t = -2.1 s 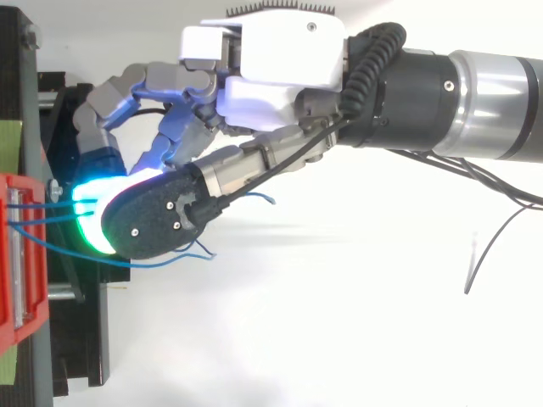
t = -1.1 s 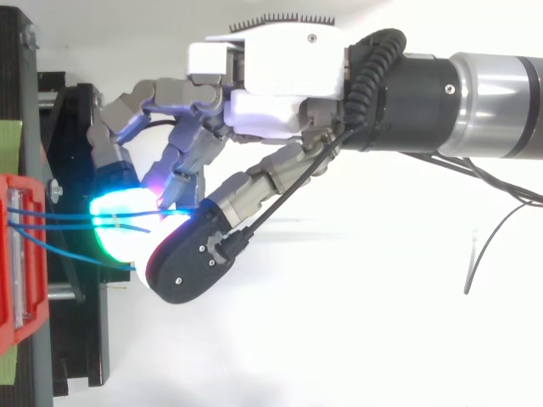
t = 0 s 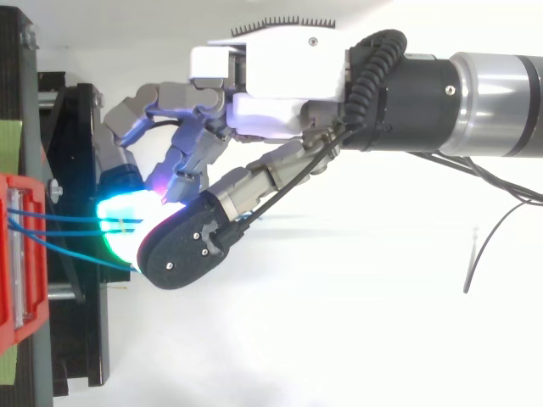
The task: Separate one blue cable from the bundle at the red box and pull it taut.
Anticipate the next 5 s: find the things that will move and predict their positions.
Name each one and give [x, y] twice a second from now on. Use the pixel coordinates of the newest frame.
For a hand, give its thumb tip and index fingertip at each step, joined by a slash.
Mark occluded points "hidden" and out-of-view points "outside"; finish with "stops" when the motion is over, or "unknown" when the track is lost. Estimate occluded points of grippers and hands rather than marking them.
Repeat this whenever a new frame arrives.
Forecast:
five-fingered robot hand: [150, 268]/[130, 261] [146, 254]/[132, 260] [143, 246]/[133, 259] [147, 258]/[134, 259] [151, 256]/[132, 259] [153, 260]/[129, 260] [156, 274]/[132, 261] [155, 270]/[133, 259] [150, 264]/[134, 257] [155, 268]/[136, 256] [157, 271]/[136, 255]

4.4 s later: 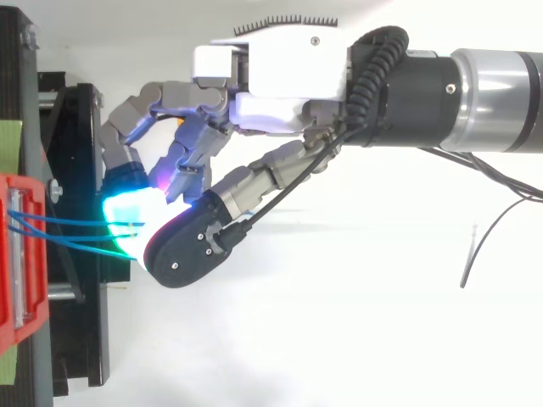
five-fingered robot hand: [154, 267]/[136, 256] [156, 270]/[136, 255] [158, 273]/[136, 254] [154, 261]/[134, 254] [146, 252]/[133, 254] [150, 261]/[128, 256] [160, 275]/[126, 256] [143, 253]/[124, 257] [147, 255]/[125, 255] [150, 257]/[126, 254] [153, 259]/[126, 252]

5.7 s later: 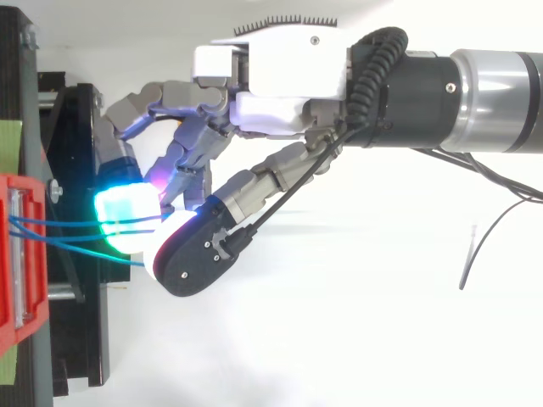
thin blue cable: [121, 232] [121, 233] [121, 233] [123, 241] [126, 258] [126, 258] [127, 255] stops
five-fingered robot hand: [162, 276]/[127, 251] [153, 259]/[127, 251] [148, 257]/[128, 251] [158, 269]/[135, 249] [170, 278]/[148, 245] [164, 270]/[144, 245] [151, 245]/[137, 250] [147, 250]/[135, 250] [148, 248]/[131, 250] [142, 242]/[128, 250] [137, 239]/[129, 248]

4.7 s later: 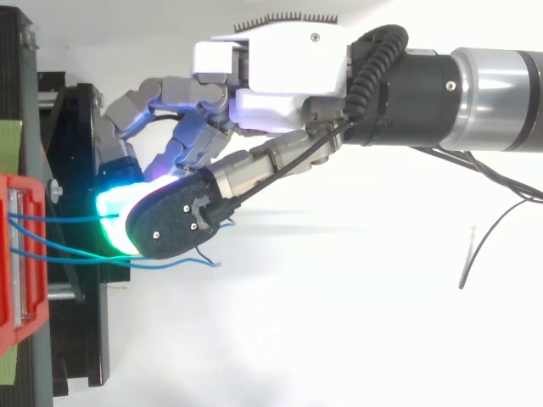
thin blue cable: [135, 212] [135, 209] [139, 200] [152, 202] [155, 202] [157, 202] [159, 202] [164, 202] [176, 202] [188, 203] [185, 200]
thin blue cable: [129, 254] [131, 252] [139, 243] [138, 244] [134, 253] [131, 262] [130, 265] [131, 265] [134, 266] [136, 266] [137, 269]
thin blue cable: [119, 258] [119, 255] [120, 248] [129, 248] [130, 247] [131, 246] [132, 245] [136, 241] [145, 231] [154, 220] [155, 219]
five-fingered robot hand: [137, 239]/[127, 249] [137, 236]/[130, 245] [143, 225]/[140, 237] [176, 230]/[170, 237] [184, 228]/[178, 235] [192, 225]/[187, 234] [196, 223]/[191, 232] [212, 220]/[206, 231] [251, 218]/[242, 230] [291, 216]/[277, 230] [292, 211]/[269, 226]

